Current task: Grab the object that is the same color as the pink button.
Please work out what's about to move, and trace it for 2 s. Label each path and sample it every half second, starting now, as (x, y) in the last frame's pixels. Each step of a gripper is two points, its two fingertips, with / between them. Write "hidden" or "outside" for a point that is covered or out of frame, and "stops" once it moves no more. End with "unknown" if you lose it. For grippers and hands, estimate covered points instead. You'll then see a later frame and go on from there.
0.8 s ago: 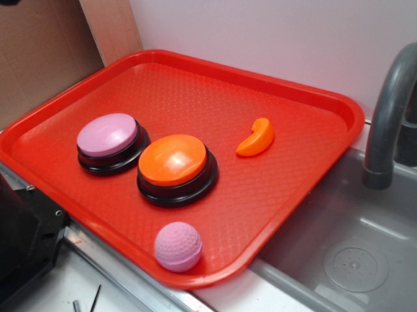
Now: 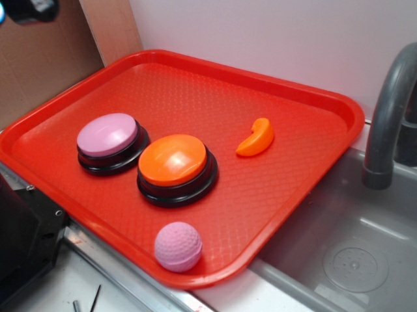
robot's right gripper: (1, 18)/(41, 12) (85, 98)/(132, 94) (138, 184)/(186, 197) (165, 237)/(208, 268) (169, 243)/(199, 265)

